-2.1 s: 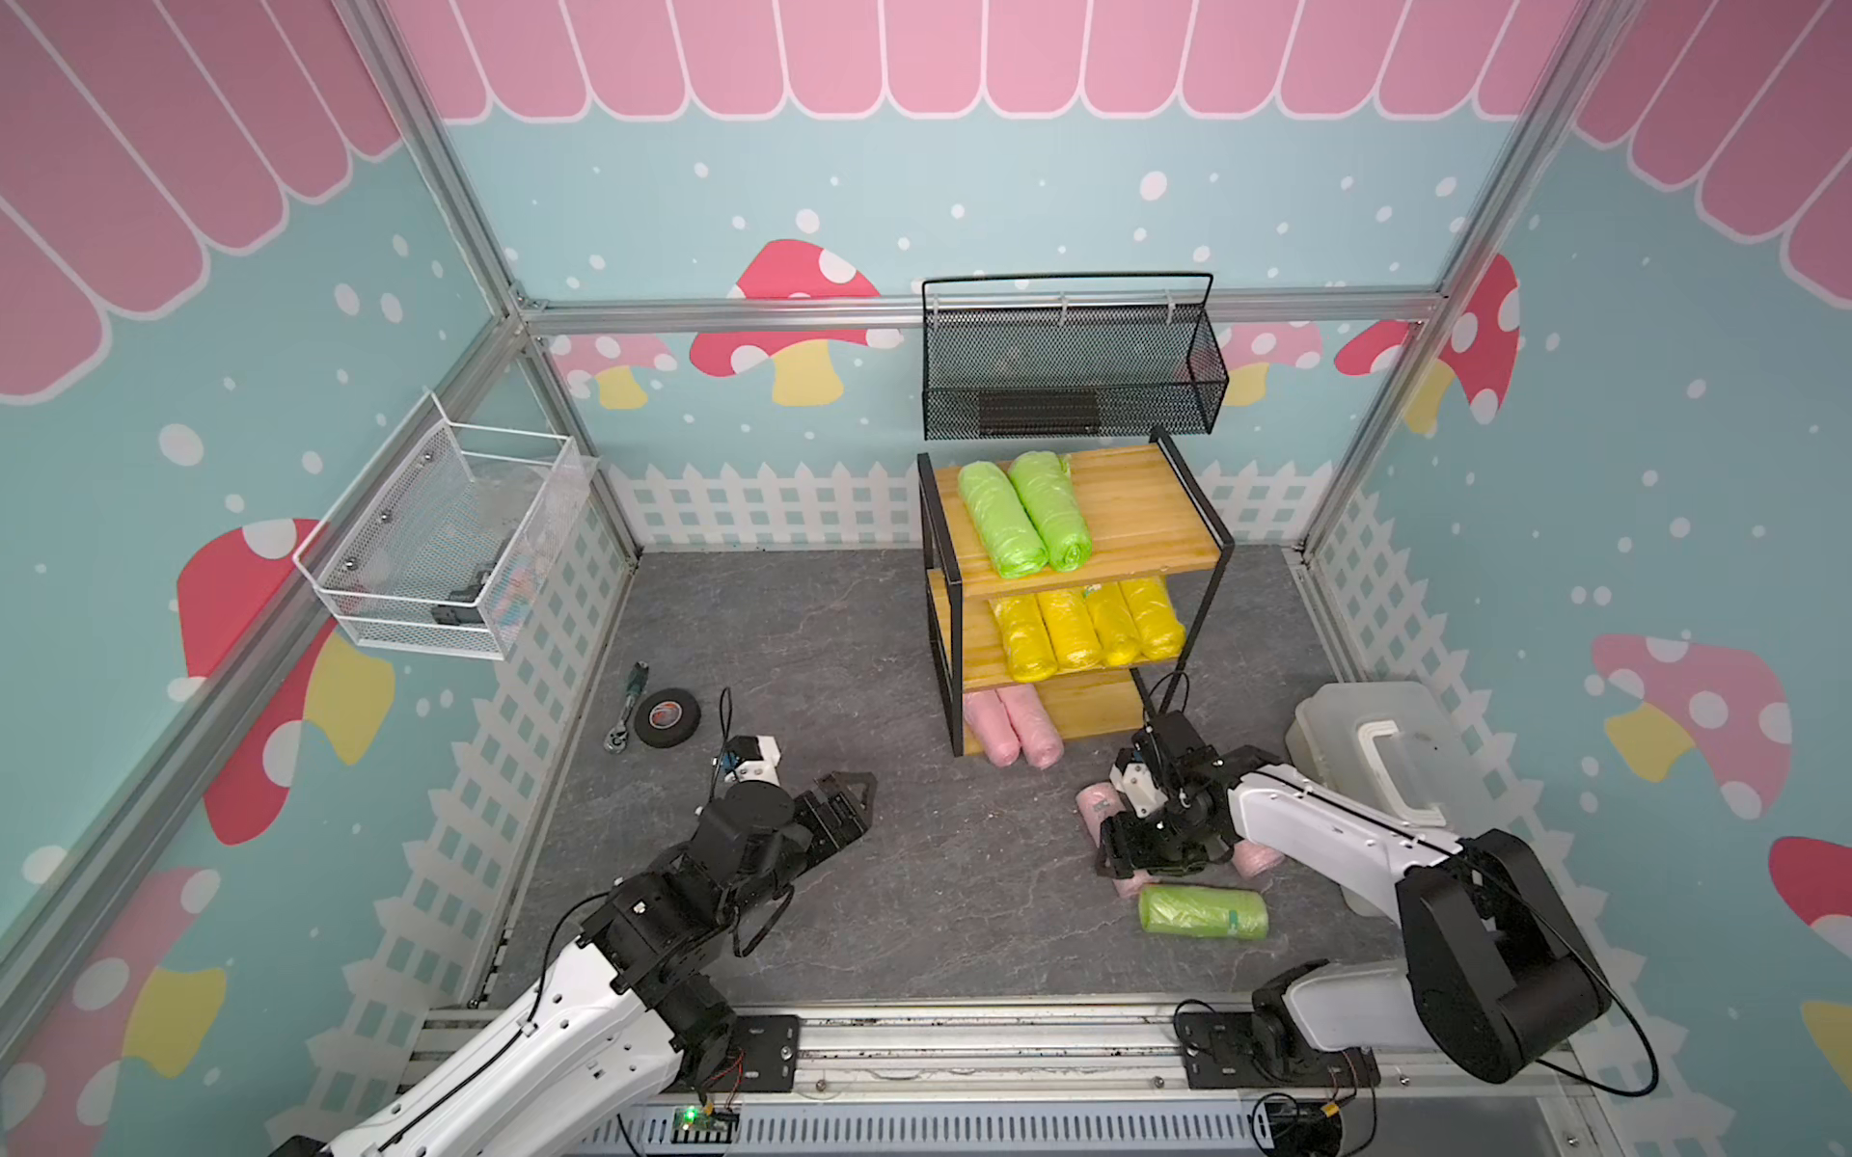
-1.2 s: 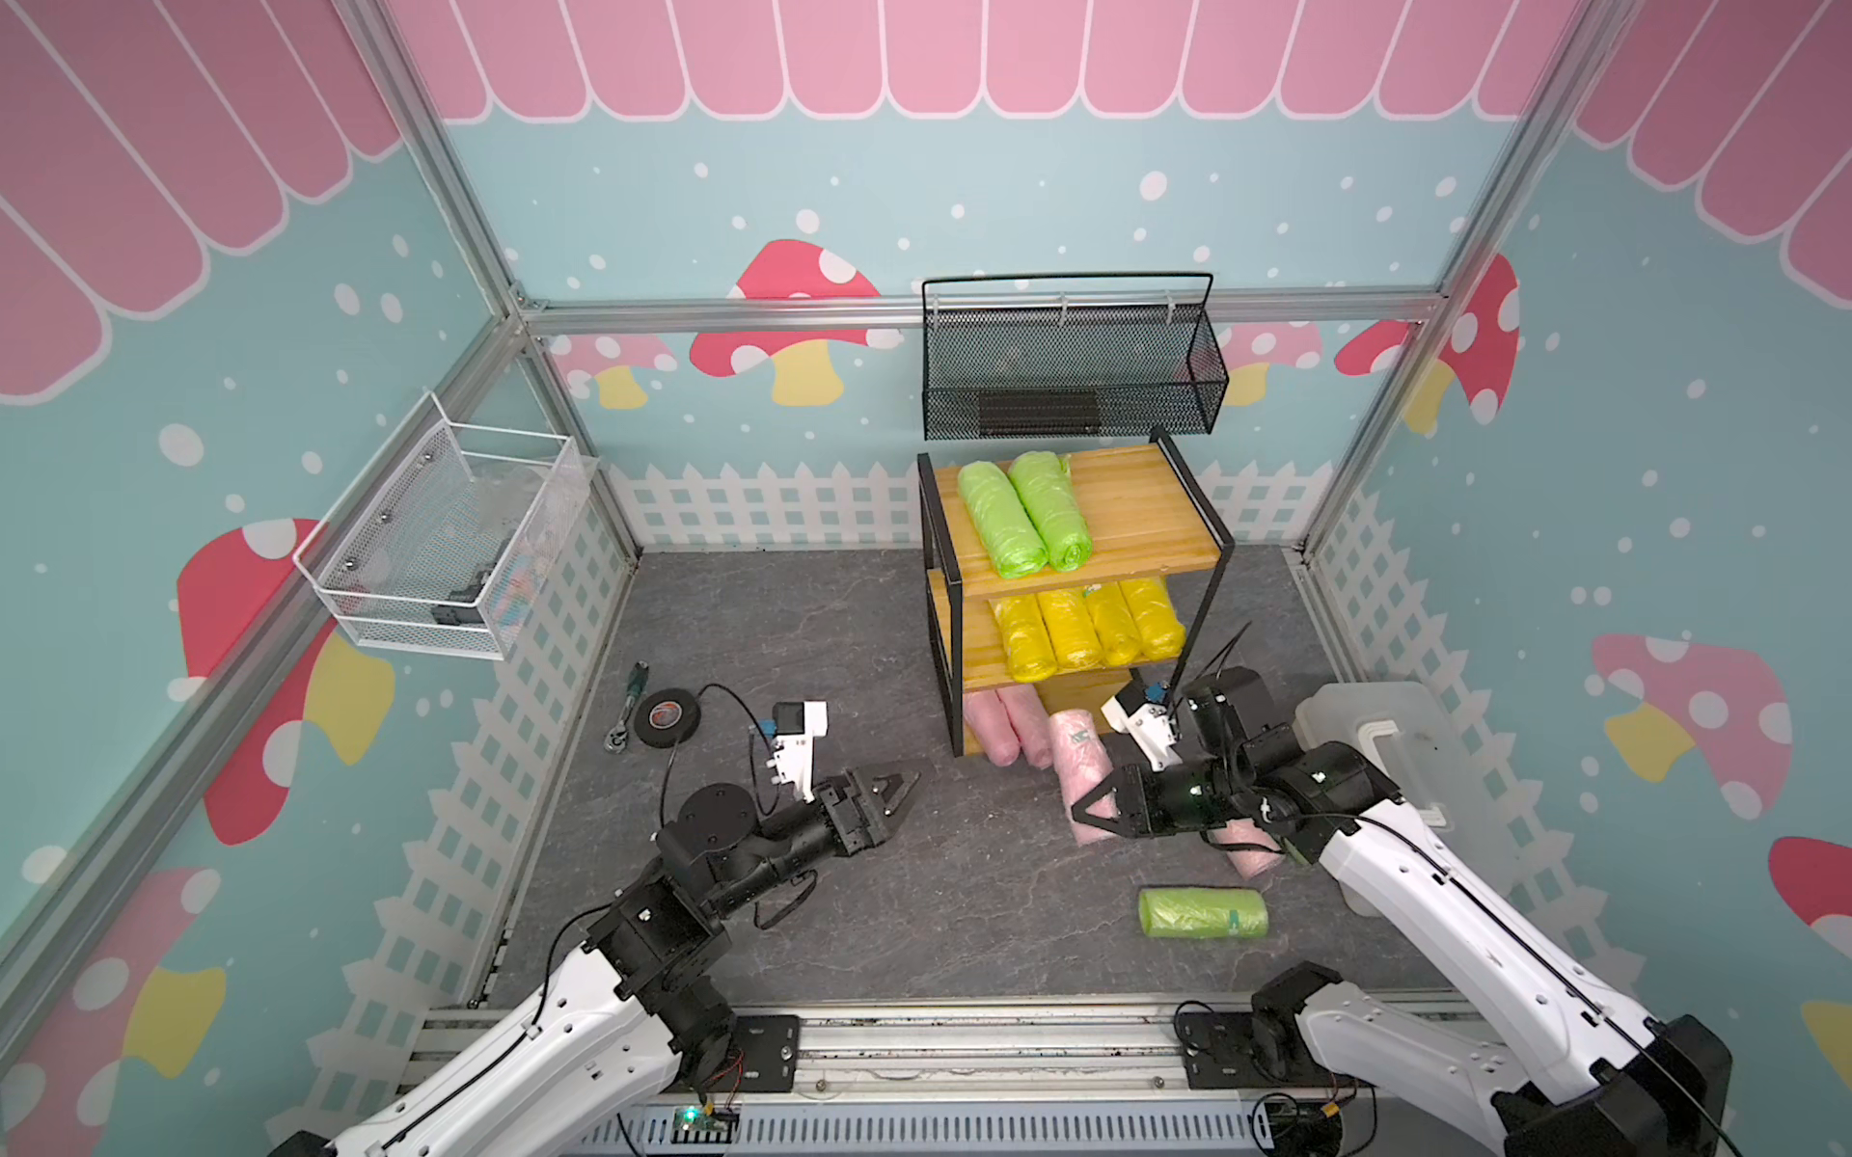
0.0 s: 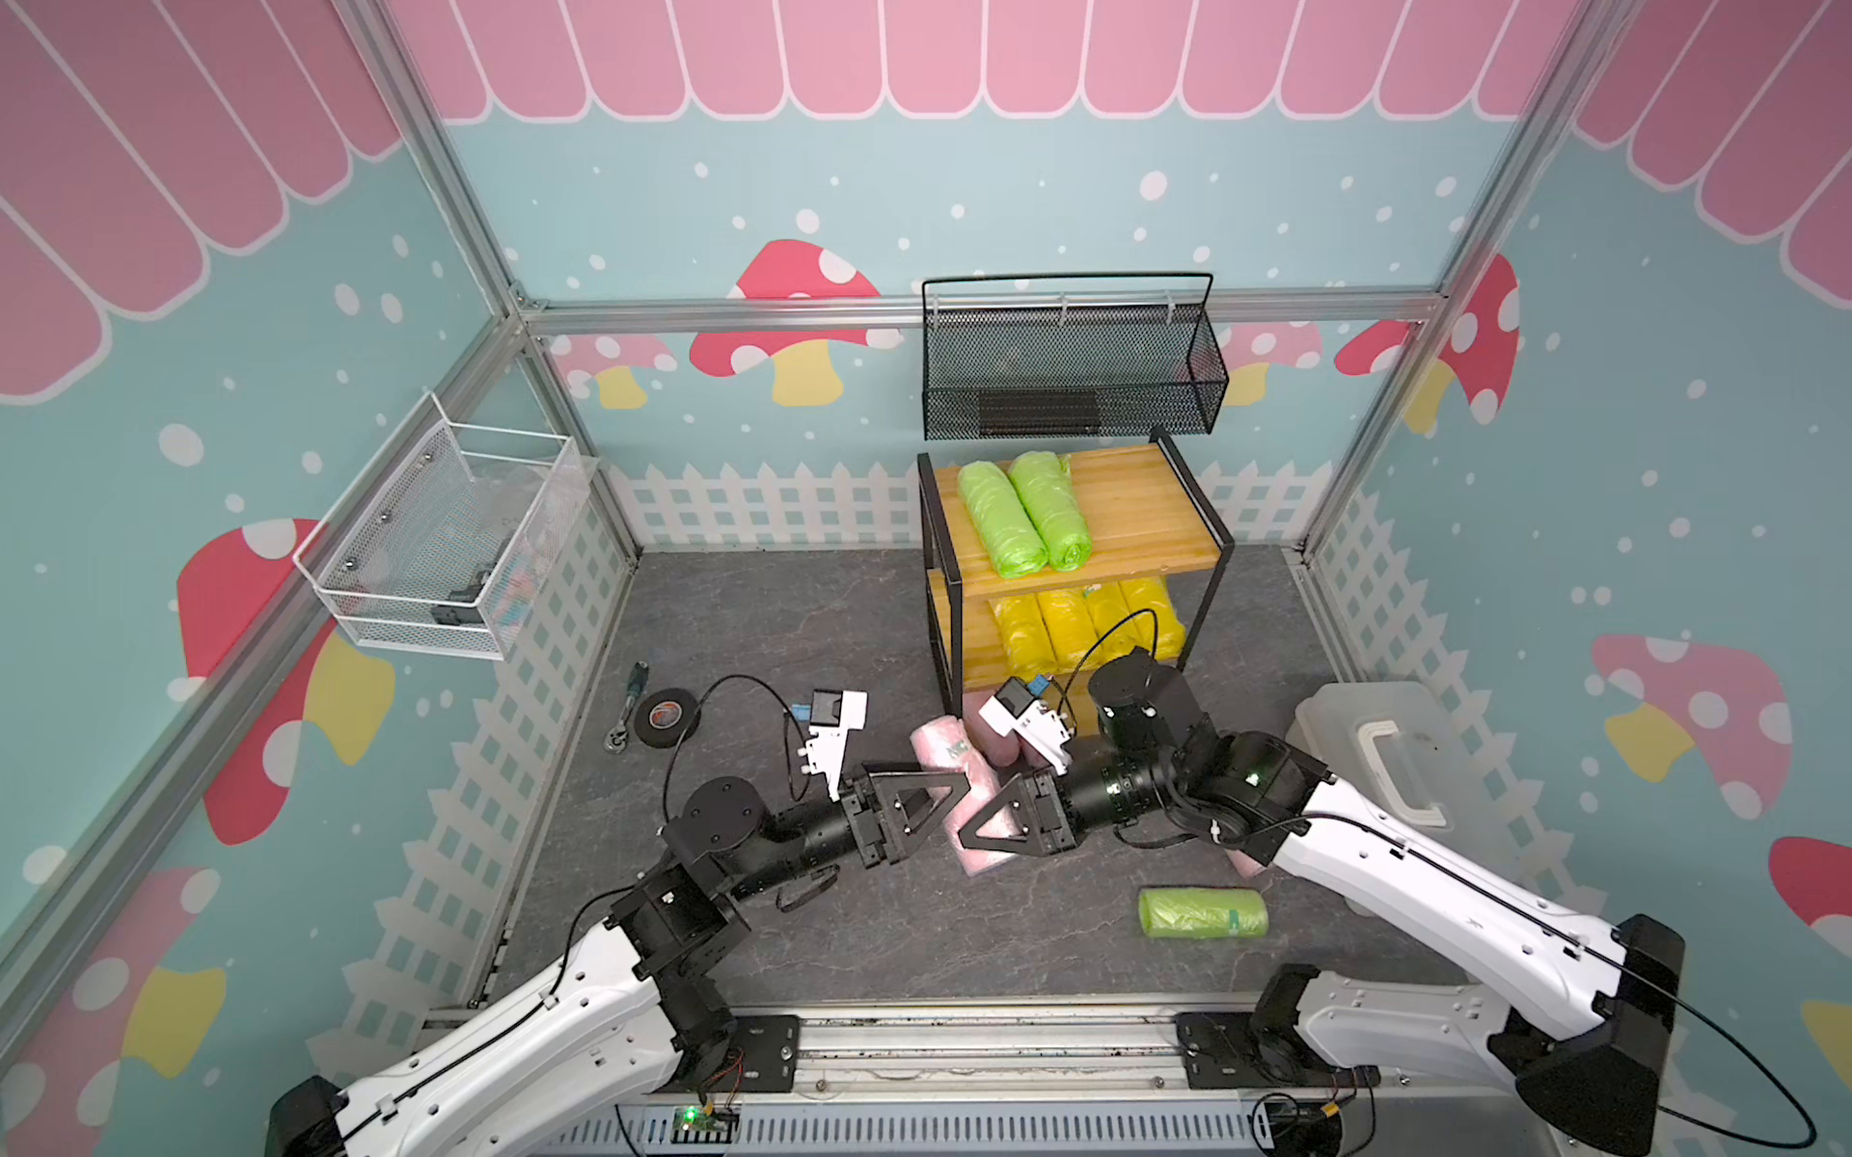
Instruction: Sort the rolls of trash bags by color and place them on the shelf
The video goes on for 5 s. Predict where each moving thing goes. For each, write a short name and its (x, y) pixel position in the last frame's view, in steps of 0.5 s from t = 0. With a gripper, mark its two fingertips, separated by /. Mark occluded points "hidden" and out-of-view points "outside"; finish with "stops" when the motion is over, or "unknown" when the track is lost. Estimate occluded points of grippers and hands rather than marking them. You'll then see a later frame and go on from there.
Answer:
pink trash bag roll: (961, 793) (958, 790) (937, 786) (912, 781) (898, 775) (899, 776) (908, 783) (977, 795) (1079, 750) (1086, 718) (1064, 708)
robot's left gripper: (950, 772)/(966, 786) (958, 772)/(964, 775) (946, 768)/(953, 770) (904, 768)/(907, 761) (887, 763)/(888, 754) (890, 766)/(891, 756) (888, 767)/(889, 757) (856, 792)/(879, 759) (848, 805)/(878, 771) stops
robot's right gripper: (964, 836)/(971, 832) (960, 837)/(967, 833) (954, 847)/(976, 832) (976, 831)/(1006, 812) (938, 821)/(972, 812) (914, 808)/(948, 802) (911, 793)/(922, 792) (990, 814)/(1002, 814) (1082, 766)/(1092, 772) (1086, 721)/(1093, 729) (1068, 713)/(1073, 725)

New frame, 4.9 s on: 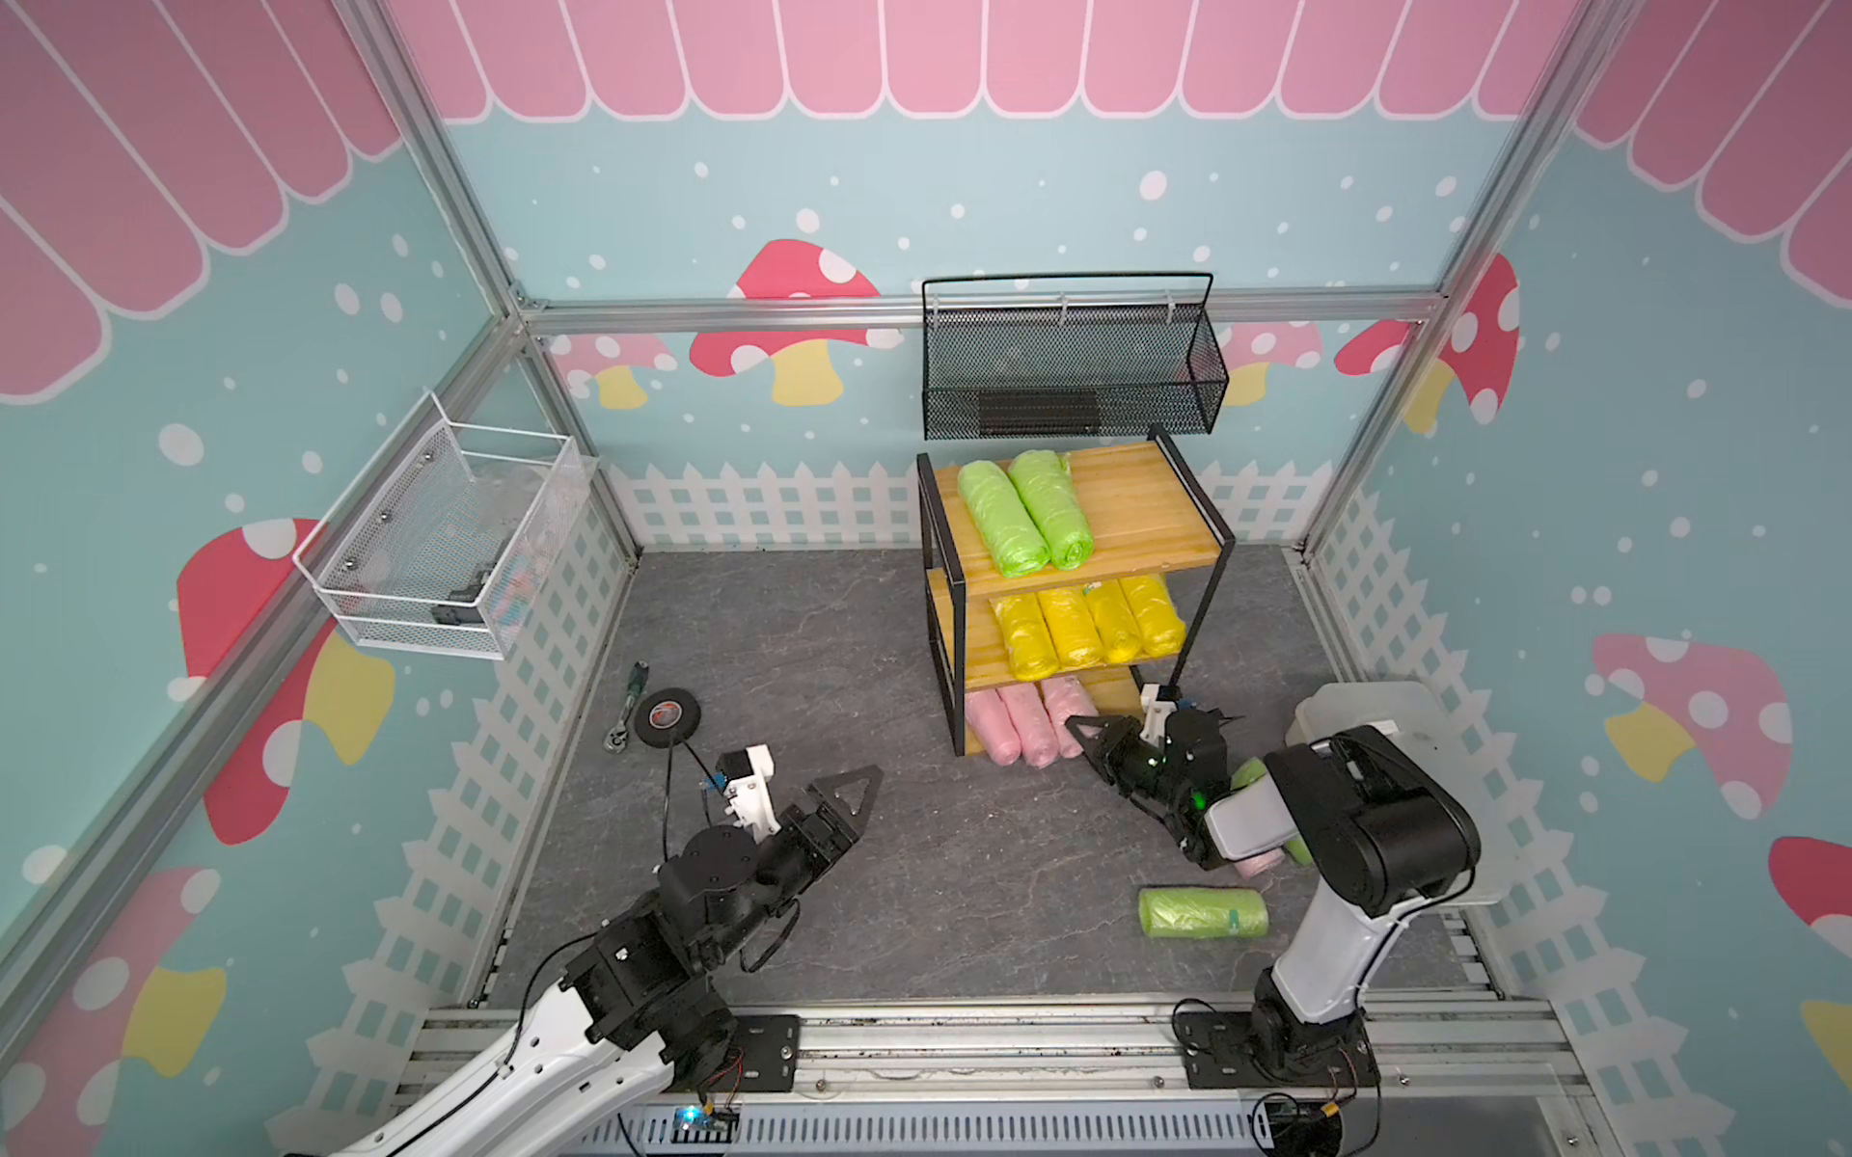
robot's right gripper: (1071, 720)/(1076, 731) (1066, 700)/(1080, 728) (1078, 716)/(1098, 744) (1097, 737)/(1111, 752) (1086, 753)/(1091, 761) (1077, 732)/(1082, 740) (1094, 720)/(1120, 738) (1126, 830)/(1189, 827) (1132, 761)/(1200, 736) (1180, 780)/(1253, 775) (1182, 829)/(1251, 831)

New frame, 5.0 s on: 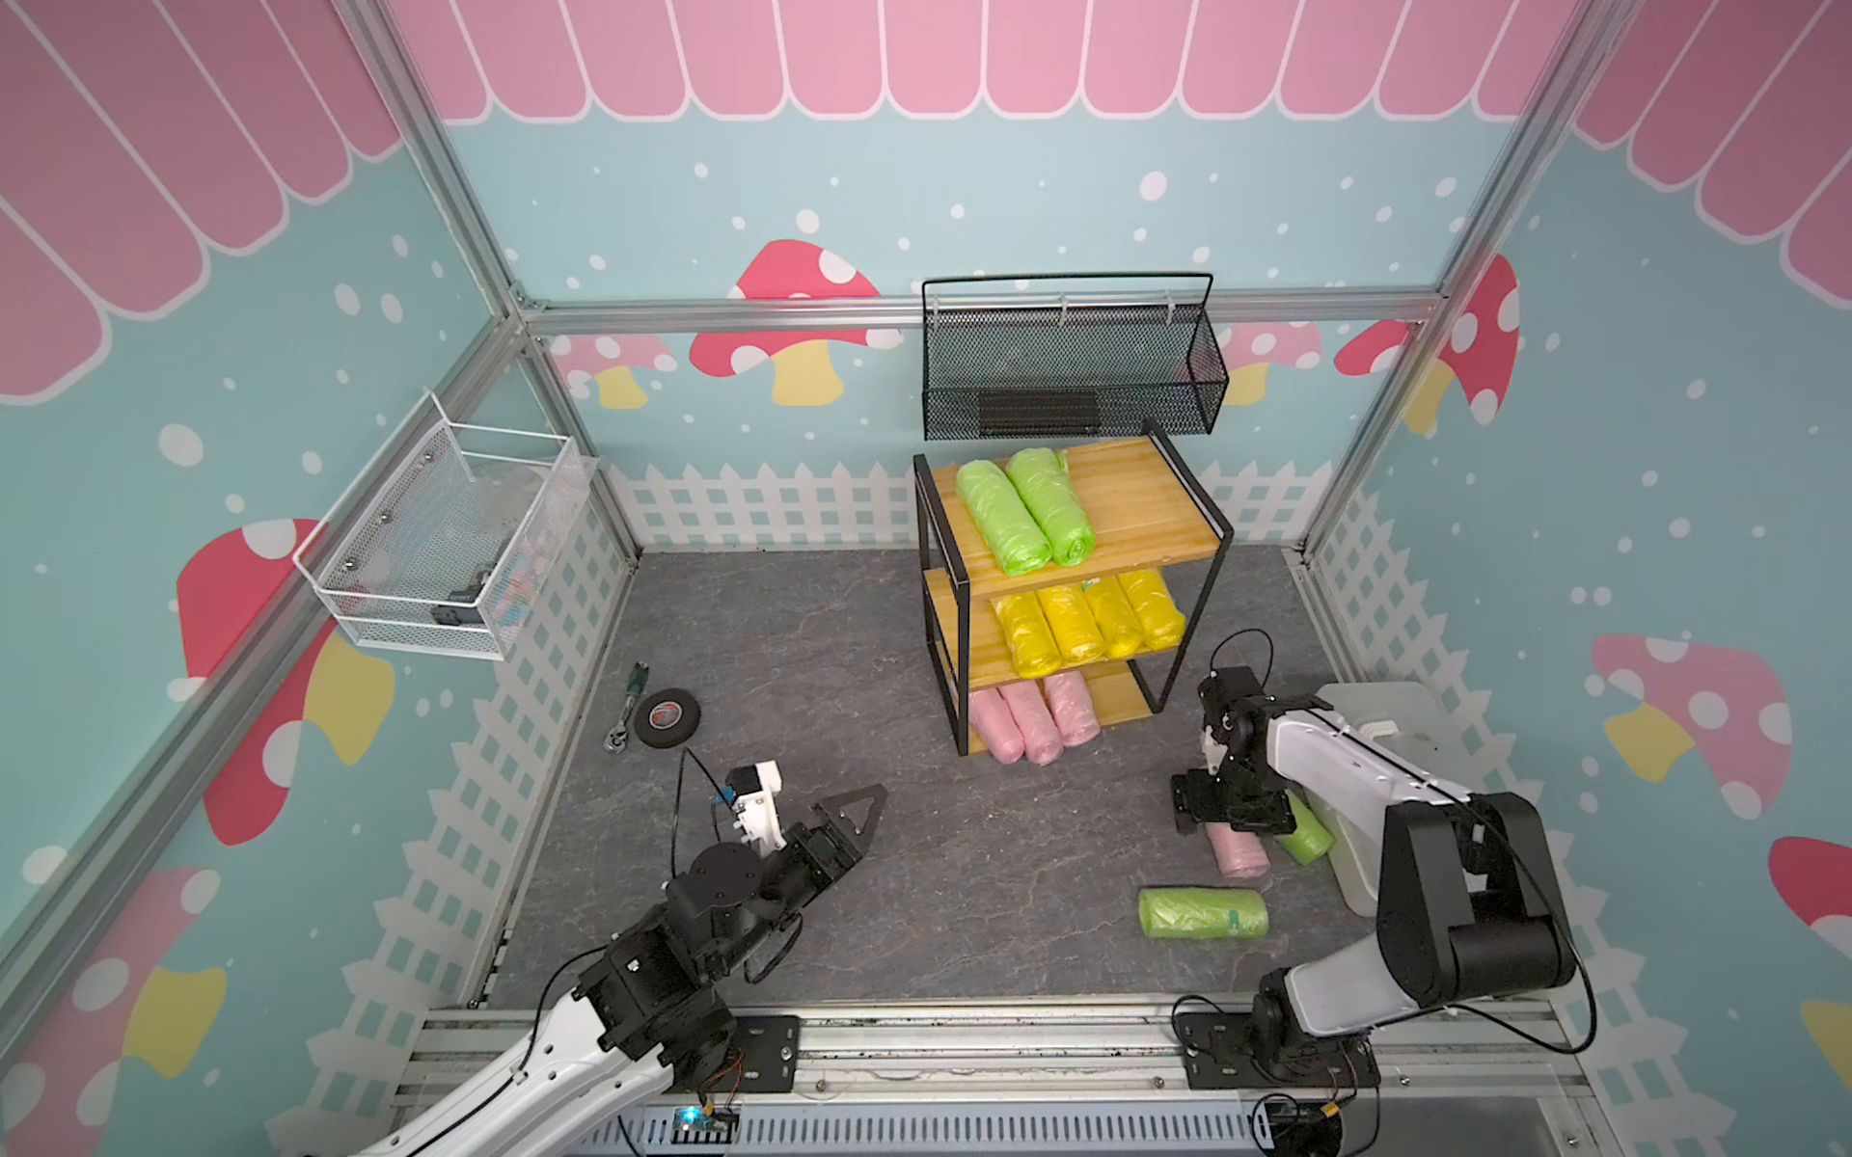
pink trash bag roll: (1230, 821) (1218, 824) (1206, 826) (1185, 765) (1109, 751) (1036, 784) (1005, 800) (987, 812) (957, 818) (894, 816) (865, 804)
robot's left gripper: (852, 822)/(884, 792) (852, 823)/(884, 792) (854, 826)/(887, 794) (880, 809)/(916, 785) (960, 774)/(987, 772) (996, 786)/(1025, 796) (984, 776)/(1008, 788) (988, 779)/(995, 781) (962, 797)/(973, 797) (877, 791)/(877, 782) (857, 788)/(854, 777)
robot's right gripper: (1182, 829)/(1251, 831) (1185, 838)/(1235, 843) (1183, 850)/(1209, 856) (1168, 786)/(1191, 792) (1078, 785)/(1087, 782) (1011, 825)/(1017, 819) (990, 850)/(994, 843) (976, 851)/(981, 844) (972, 842)/(1001, 823) (964, 815)/(1004, 809) (915, 814)/(955, 813)

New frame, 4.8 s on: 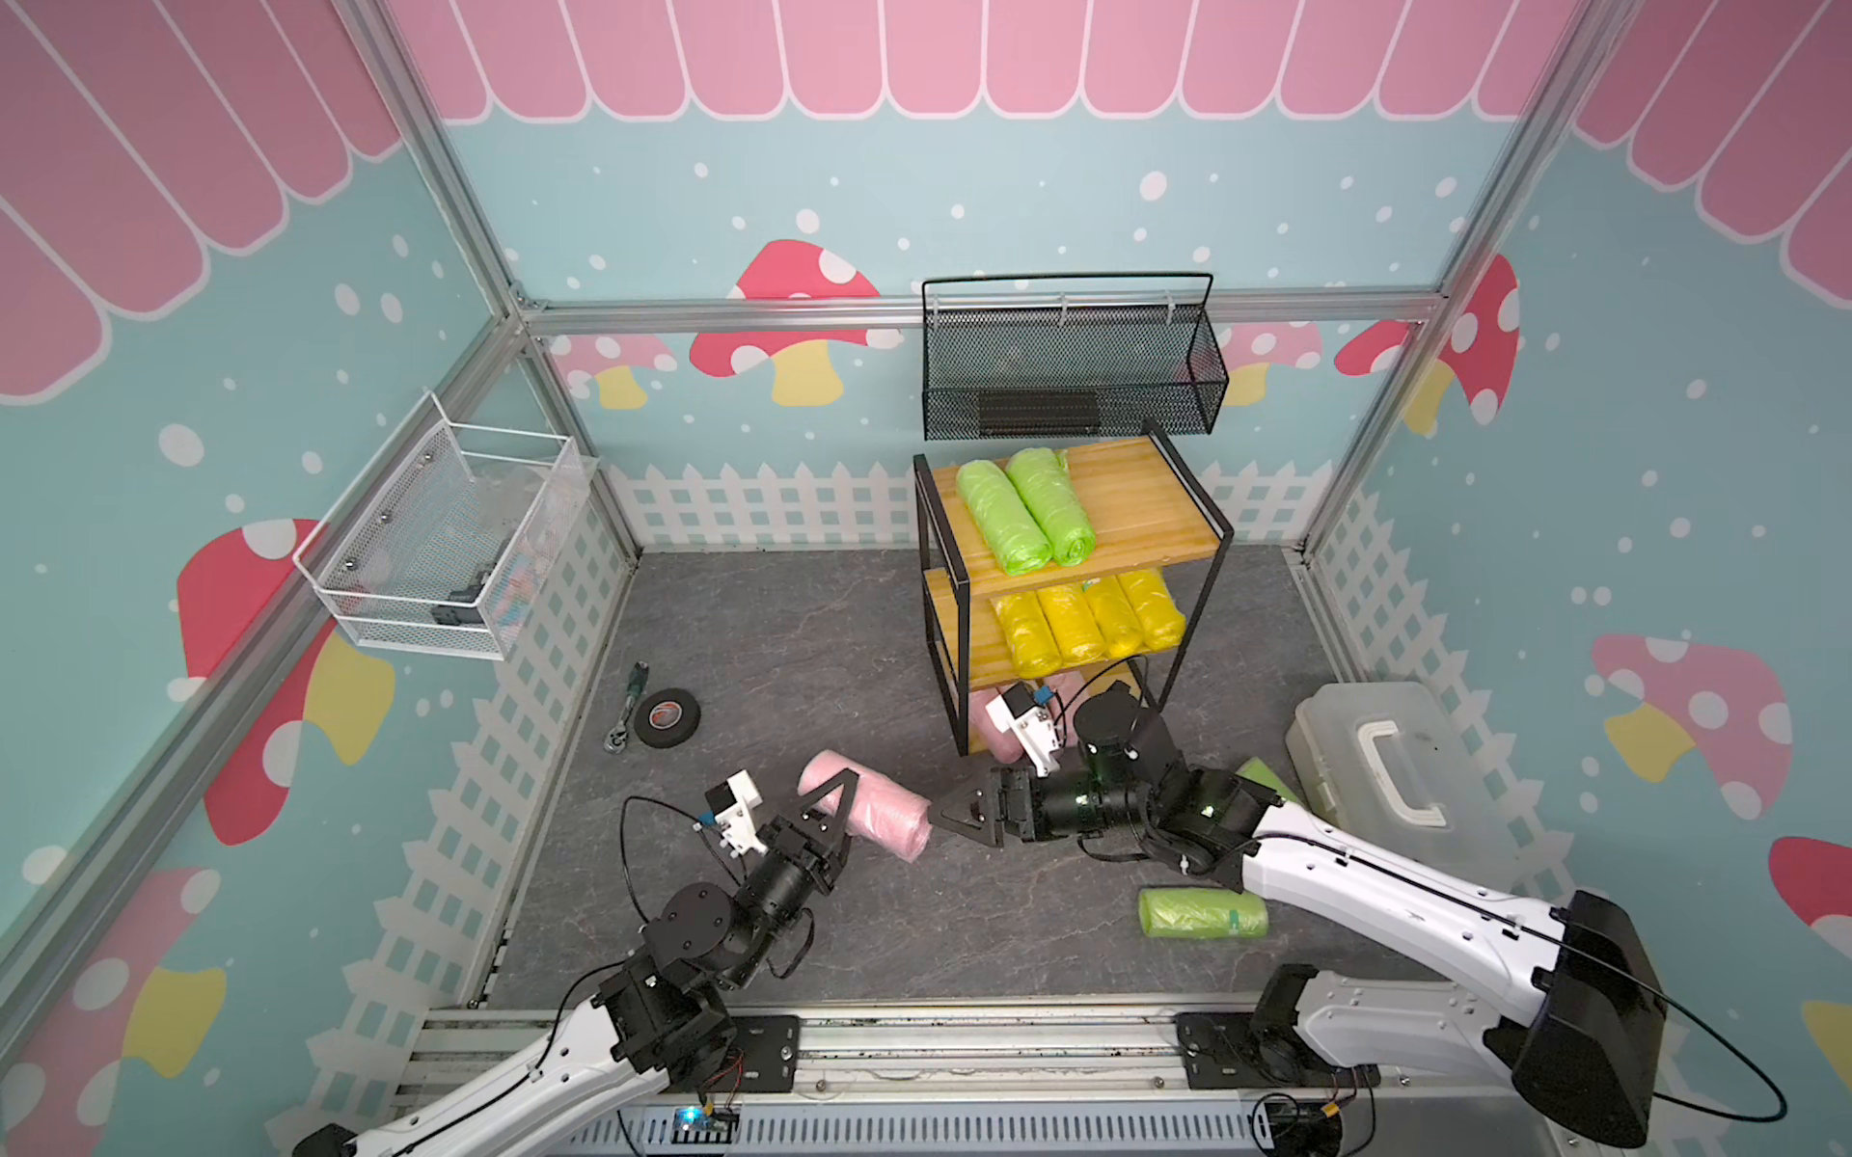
pink trash bag roll: (865, 804) (865, 804) (865, 804) (874, 804) (1002, 765) (1077, 729) (1103, 708) stops
robot's left gripper: (857, 787)/(854, 777) (857, 787)/(853, 777) (857, 788)/(853, 777) (856, 797)/(849, 770) (836, 822)/(833, 785) stops
robot's right gripper: (931, 813)/(971, 812) (890, 821)/(931, 822) (877, 822)/(907, 824) (883, 824)/(896, 825) (1018, 781)/(1029, 787) (1079, 745)/(1088, 753) (1105, 712)/(1110, 722) (1104, 697)/(1107, 708) (1104, 690)/(1109, 722) (1103, 715)/(1113, 754) (1116, 720)/(1133, 753)

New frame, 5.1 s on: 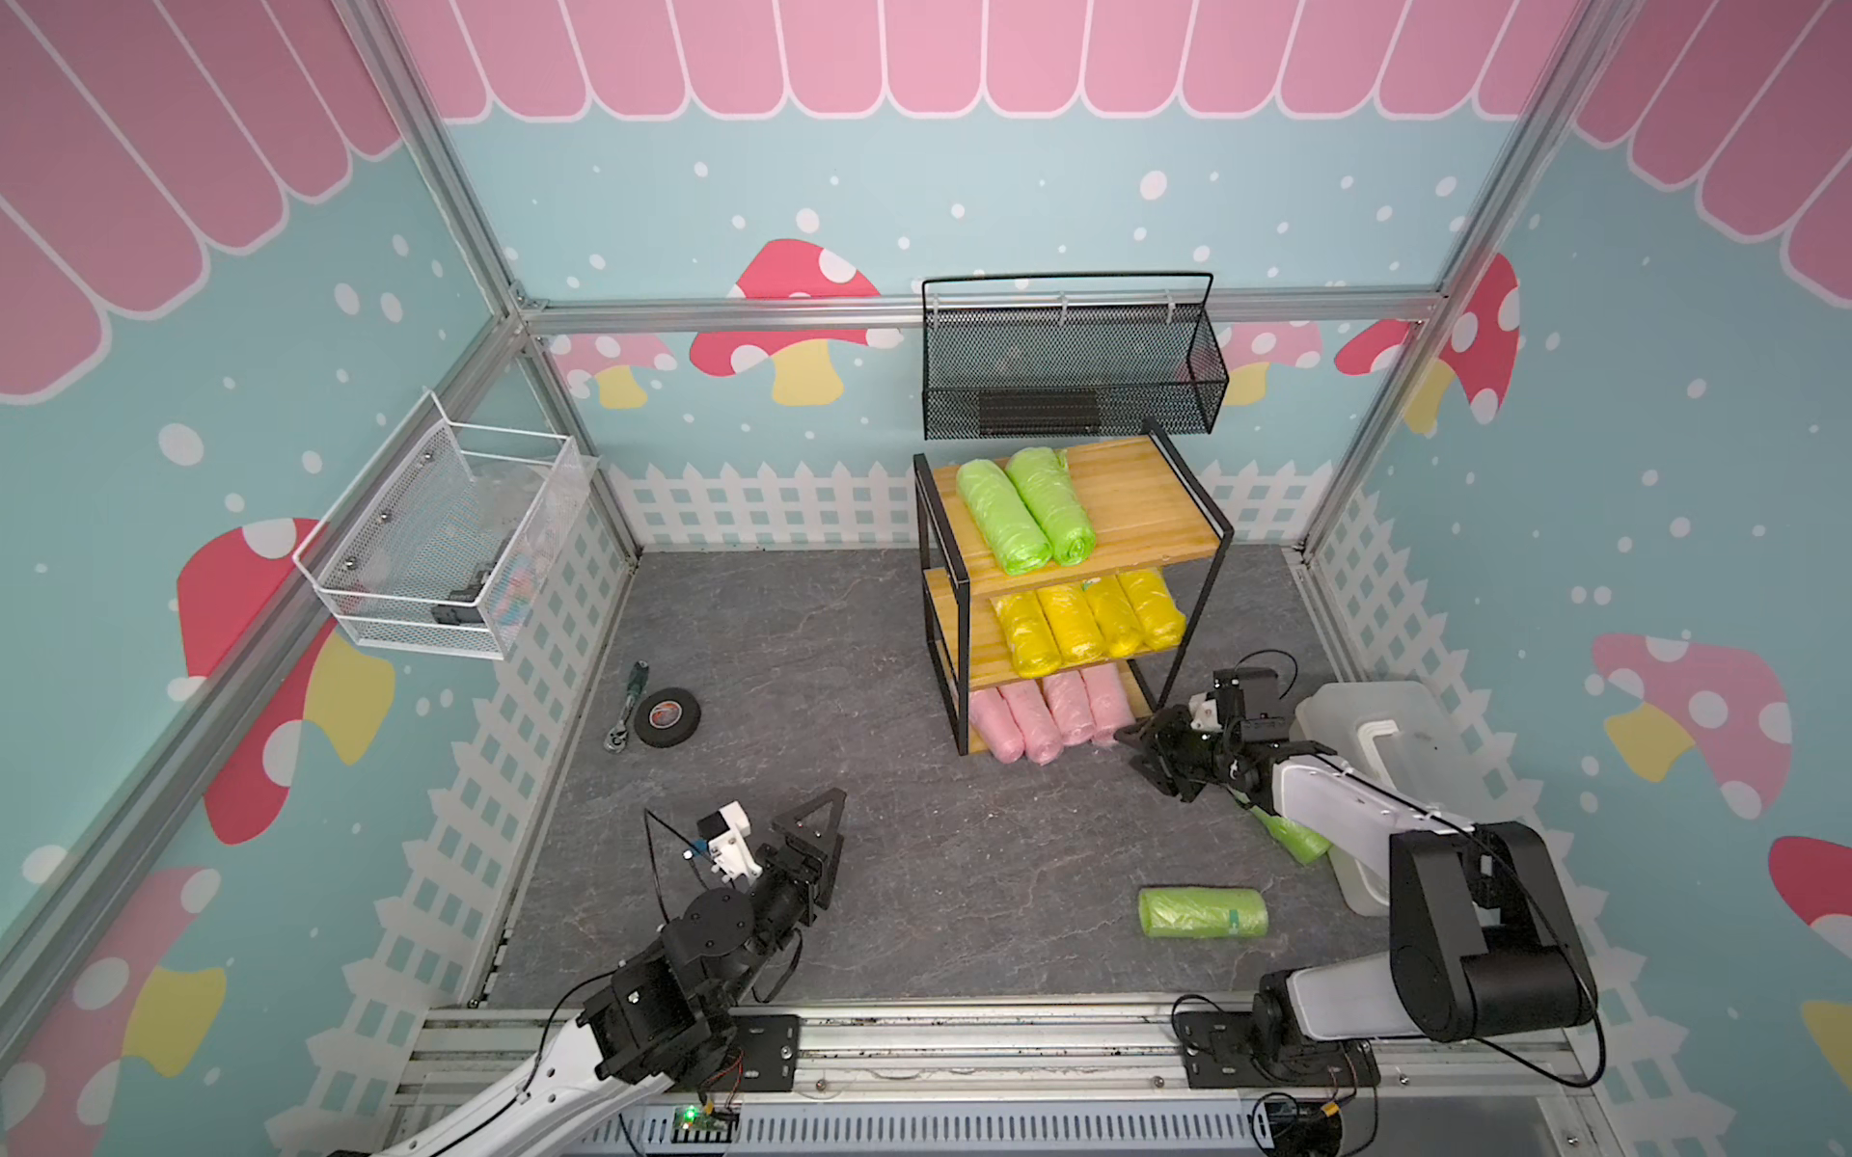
green trash bag roll: (1201, 911) (1201, 911) (1201, 911) (1201, 911) (1201, 911) (1201, 911) (1201, 909) (1210, 908) (1205, 899) (1184, 864) (1133, 819)
robot's left gripper: (839, 835)/(841, 795) (839, 835)/(841, 795) (841, 837)/(842, 796) (842, 840)/(844, 798) (843, 851)/(861, 809) (857, 847)/(895, 813) (864, 851)/(903, 822) (867, 855)/(907, 827) (871, 861)/(914, 832) (877, 853)/(921, 827) (921, 815)/(954, 816)
robot's right gripper: (1117, 735)/(1130, 760) (1116, 748)/(1119, 757) (1114, 716)/(1123, 739) (1106, 726)/(1120, 757) (1170, 788)/(1221, 826) (1172, 868)/(1226, 913) (1182, 893)/(1224, 947) (1183, 904)/(1216, 948) (1187, 882)/(1217, 905) (1172, 874)/(1200, 890) (1129, 774)/(1152, 777)

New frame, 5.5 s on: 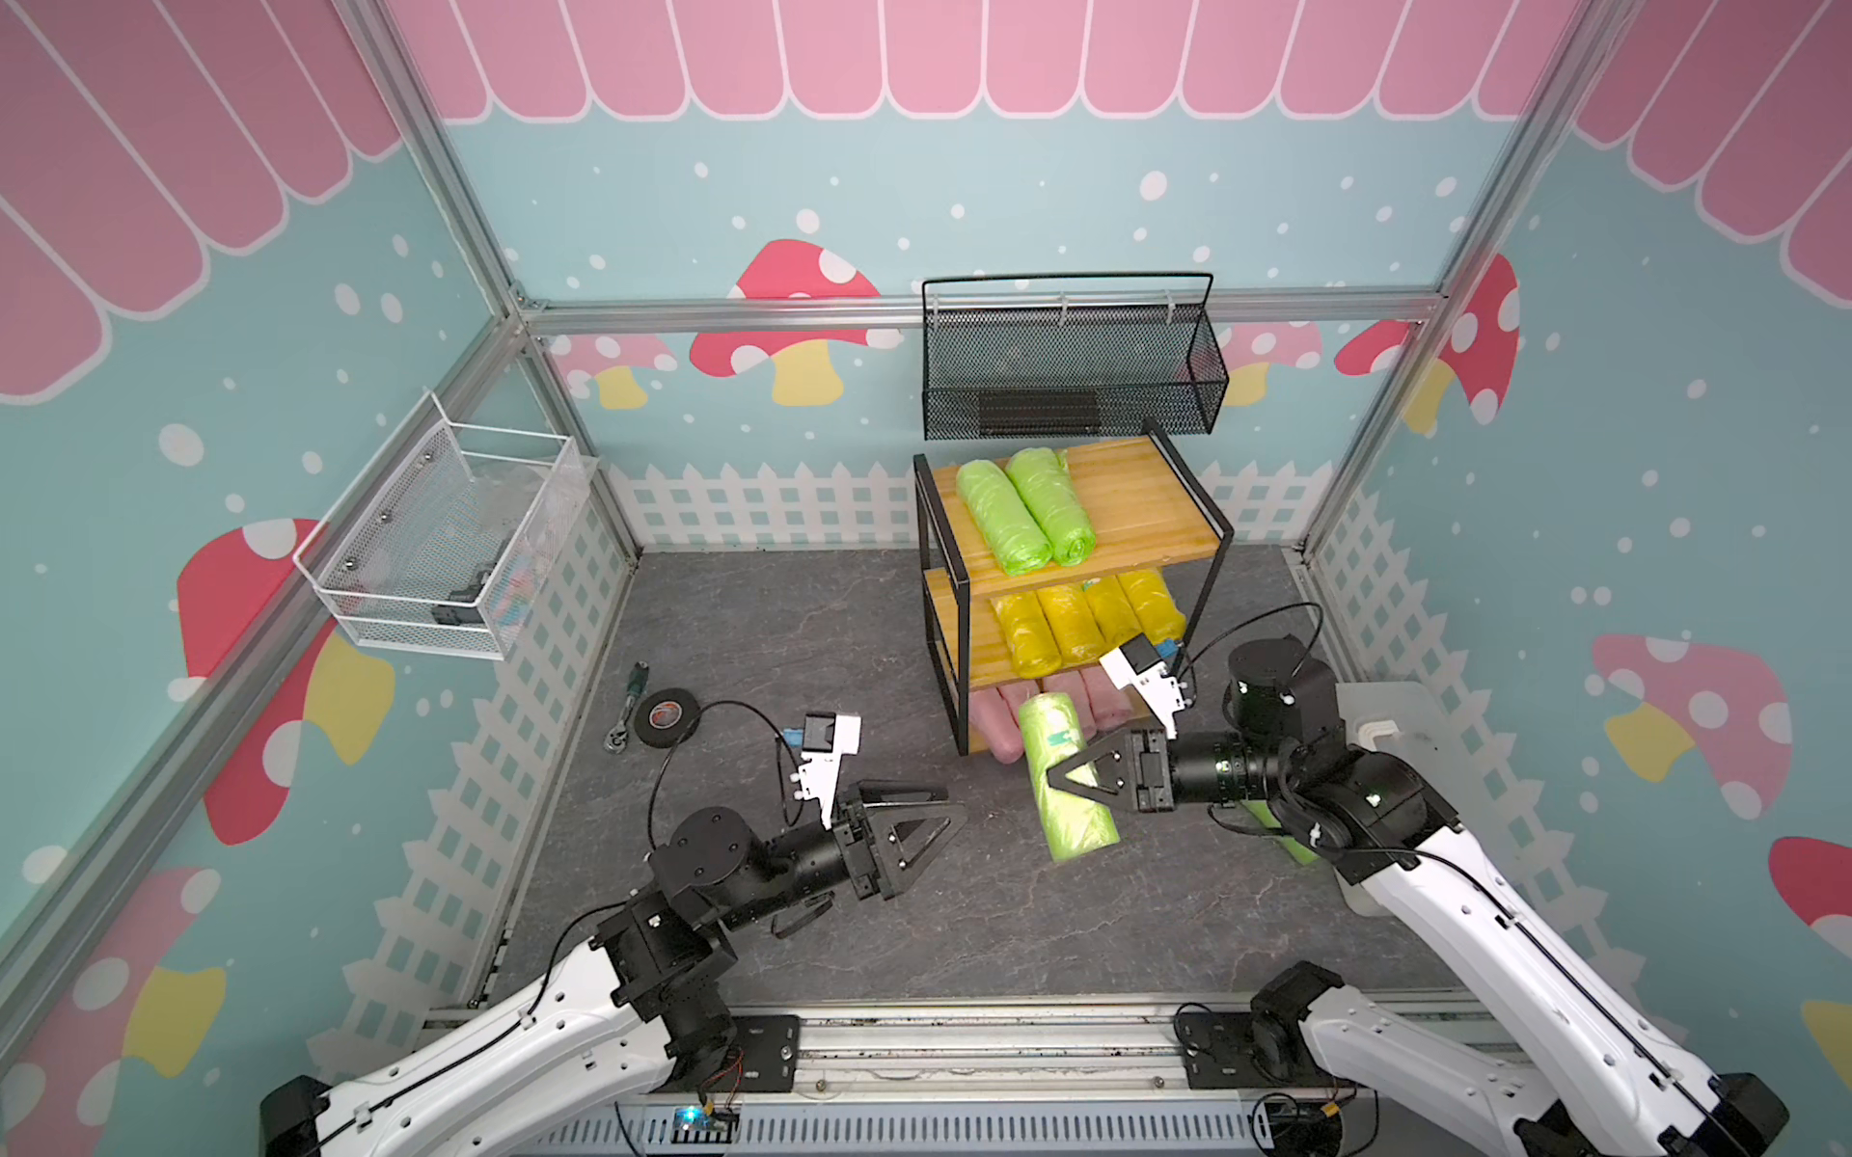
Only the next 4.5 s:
green trash bag roll: (1068, 775) (1014, 821) (996, 835) (993, 833) (975, 833) (918, 813) stops
robot's left gripper: (947, 791)/(965, 815) (966, 779)/(982, 806) (967, 778)/(975, 799) (968, 784)/(970, 791) (947, 788)/(951, 792) (872, 786)/(870, 781) stops
robot's right gripper: (1050, 775)/(1057, 775) (997, 829)/(1000, 824) (983, 841)/(986, 835) (981, 841)/(983, 835) (977, 825)/(999, 811) (984, 816)/(1019, 812) (941, 813)/(974, 812) (936, 816)/(980, 818) (904, 817)/(945, 825) (910, 813)/(923, 818)

